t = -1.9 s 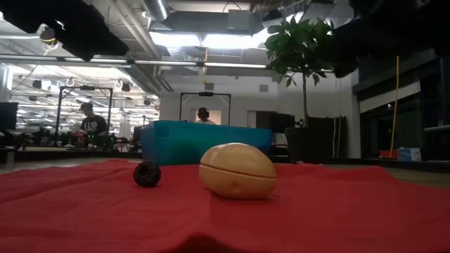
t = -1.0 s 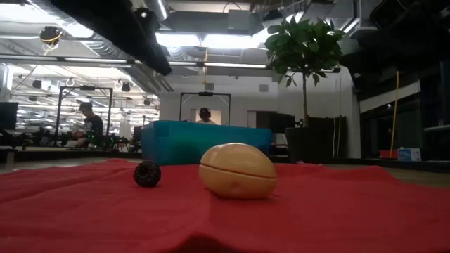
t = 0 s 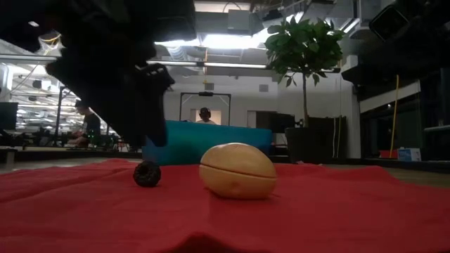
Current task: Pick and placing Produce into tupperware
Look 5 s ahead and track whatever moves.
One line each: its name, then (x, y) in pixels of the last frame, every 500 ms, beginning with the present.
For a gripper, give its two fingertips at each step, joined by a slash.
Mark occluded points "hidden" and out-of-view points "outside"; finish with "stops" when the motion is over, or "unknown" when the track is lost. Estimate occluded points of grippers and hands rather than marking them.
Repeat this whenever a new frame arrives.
blackberry: (147, 174) (147, 174) (147, 174) (147, 174) (147, 174) (148, 174) (151, 174) (154, 174) (157, 174) (159, 175) (162, 175)
robot's left gripper: (162, 146)/(140, 148) (161, 159)/(140, 165) (163, 159)/(148, 162) (160, 165)/(144, 170) (157, 171)/(141, 177) (149, 177)/(135, 183) (150, 177)/(140, 181) (154, 176)/(147, 179) (149, 178)/(142, 181) (144, 180)/(142, 181) (148, 179)/(143, 181)

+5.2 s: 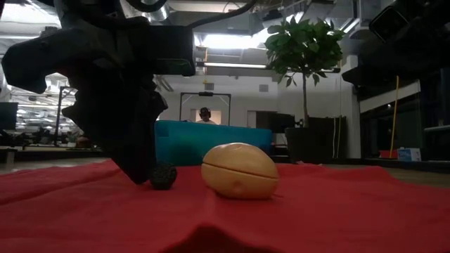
blackberry: (162, 176) (162, 176) (162, 176) (162, 176) (162, 176) (162, 176) (164, 176) (172, 176) (175, 175) (183, 175) (187, 176)
tan toy potato: (240, 171) (240, 171) (240, 171) (240, 171) (240, 171) (240, 171) (242, 171) (249, 171) stops
robot's left gripper: (150, 178)/(142, 182) (146, 180)/(130, 186) (149, 176)/(134, 179) (168, 161)/(154, 161) (173, 166)/(160, 166) (171, 173)/(159, 176) (171, 174)/(160, 176) (170, 182)/(160, 184) (171, 180)/(163, 182) (174, 179)/(168, 180) (181, 175)/(176, 175)

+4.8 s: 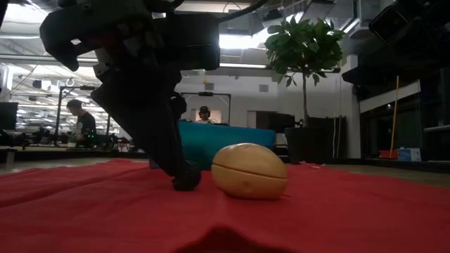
blackberry: (187, 176) (187, 176) (188, 176) (195, 175) (200, 175) (213, 174) (209, 175) stops
tan toy potato: (249, 171) (250, 171) (251, 171) (261, 170) (266, 170) (266, 170) (264, 170) (259, 170) stops
teal tupperware: (210, 146) (212, 146) (215, 147) (219, 147) stops
robot's left gripper: (181, 175)/(176, 175) (186, 173)/(183, 171) (194, 171)/(194, 169) (189, 185)/(187, 188) (192, 184)/(190, 186) (189, 186)/(188, 187) (180, 188)/(179, 188) (181, 187)/(177, 188) (180, 165)/(169, 154) (208, 155)/(215, 147) (213, 151)/(228, 142)

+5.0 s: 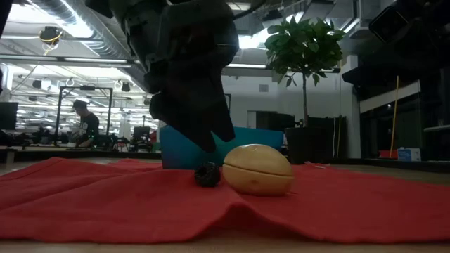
blackberry: (207, 174) (207, 174) (208, 174) (208, 174) (209, 174) (216, 174) (220, 174) (218, 174) (217, 170) (219, 145) (221, 112)
tan toy potato: (257, 170) (257, 170) (259, 170) (266, 170) (273, 171) (282, 171) (287, 171) (287, 171) (287, 171) (282, 168) (275, 164)
red cloth: (226, 200) (226, 200) (226, 200) (227, 200) (227, 200) (229, 200) (231, 200) (231, 200) (230, 199) (224, 194) (214, 187)
robot's left gripper: (213, 151)/(228, 142) (215, 149)/(234, 135) (216, 152)/(234, 139) (206, 170)/(225, 162) (201, 179)/(220, 173) (204, 188)/(225, 183) (207, 187)/(224, 183) (209, 187)/(219, 185) (211, 185)/(218, 184) (218, 149)/(224, 146) (214, 124)/(218, 119)

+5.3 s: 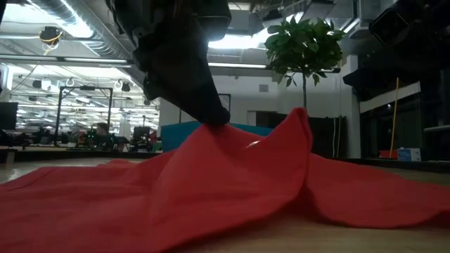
blackberry: (217, 115) (221, 138) (225, 162) (221, 176) (204, 177) (188, 177) stops
tan toy potato: (273, 164) (274, 167) (276, 170) (275, 172) (268, 173) (254, 173) stops
teal tupperware: (225, 145) (225, 145) (224, 145) (219, 144) (207, 143) stops
red cloth: (213, 187) (214, 190) (214, 193) (214, 197) (214, 200) stops
robot's left gripper: (214, 124)/(218, 120) (198, 130)/(202, 123) (128, 173)/(122, 177) (76, 198)/(69, 204) (50, 184)/(43, 187) (130, 86)/(129, 85) (156, 70)/(156, 67) (155, 82)/(154, 62) (175, 68)/(183, 44) (157, 111)/(178, 106) (162, 104)/(199, 101)
robot's right gripper: (368, 74)/(348, 87) (368, 74)/(348, 88) (368, 75)/(348, 89) (368, 75)/(348, 89) (368, 75)/(348, 88) (368, 75)/(348, 88) (368, 76)/(348, 89) (369, 80)/(350, 93) (370, 82)/(351, 96) (376, 101)/(359, 115) (378, 104)/(360, 117)

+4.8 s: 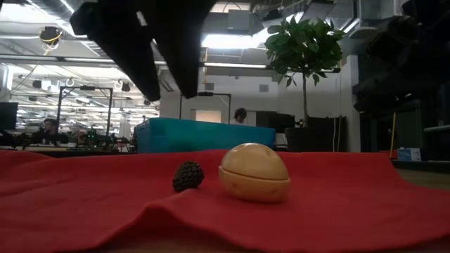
tan toy potato: (254, 173) (254, 173) (254, 173) (254, 173) (254, 173) (254, 173) (260, 173) (266, 174) stops
robot's left gripper: (157, 100)/(188, 98) (168, 107)/(206, 104) (174, 109)/(211, 107) (186, 109)/(228, 104) (184, 106)/(226, 98) (169, 146)/(212, 148) (157, 168)/(195, 178) (167, 168)/(206, 177) (177, 166)/(217, 174) stops
robot's right gripper: (377, 102)/(359, 116) (381, 112)/(363, 123) stops

